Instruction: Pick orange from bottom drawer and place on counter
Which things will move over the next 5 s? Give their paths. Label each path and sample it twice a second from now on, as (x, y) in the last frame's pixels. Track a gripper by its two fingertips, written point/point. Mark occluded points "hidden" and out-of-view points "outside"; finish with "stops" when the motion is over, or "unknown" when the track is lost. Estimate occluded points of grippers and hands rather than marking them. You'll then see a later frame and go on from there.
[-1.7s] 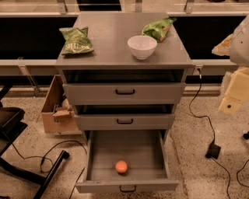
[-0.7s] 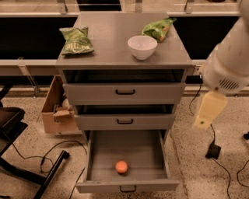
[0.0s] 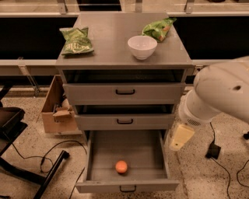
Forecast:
robot gripper with yellow fingers: (173, 149)/(182, 98) (163, 153)/(173, 106) (153, 157)/(165, 113) (140, 162)/(153, 127) (131, 163)/(143, 132) (126, 162)/(137, 135) (126, 163)/(136, 136) (128, 165)/(136, 139) (130, 167)/(137, 143) (126, 172)/(133, 148) (122, 175)/(128, 152)

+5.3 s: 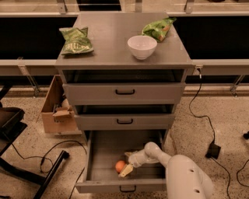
orange: (121, 167) (121, 166) (120, 166) (123, 162) (133, 150) (139, 142) (136, 141) (125, 120) (111, 99) (116, 89) (120, 70)
robot gripper with yellow fingers: (120, 176)/(125, 154) (117, 173)/(119, 160) (117, 173)/(118, 160) (119, 169)/(121, 156) (128, 157)/(131, 144) (133, 149)/(137, 136) (128, 149)/(133, 134) (116, 130)/(123, 111) (101, 110)/(109, 91) (105, 99)/(112, 81) (109, 79)/(116, 62)

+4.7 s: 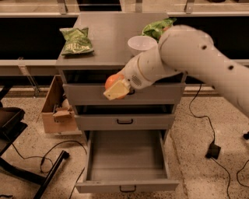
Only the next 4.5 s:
orange: (117, 86) (121, 62) (121, 38) (117, 18) (112, 9) (118, 10) (118, 24) (117, 39) stops
robot gripper with yellow fingers: (106, 96)/(113, 77) (111, 70)/(117, 54) (111, 45)/(117, 31) (106, 22)/(113, 11) (102, 10)/(109, 2) (108, 13)/(114, 4) (109, 27)/(115, 18) (108, 41)/(114, 32) (109, 42)/(116, 32) (110, 41)/(117, 31)

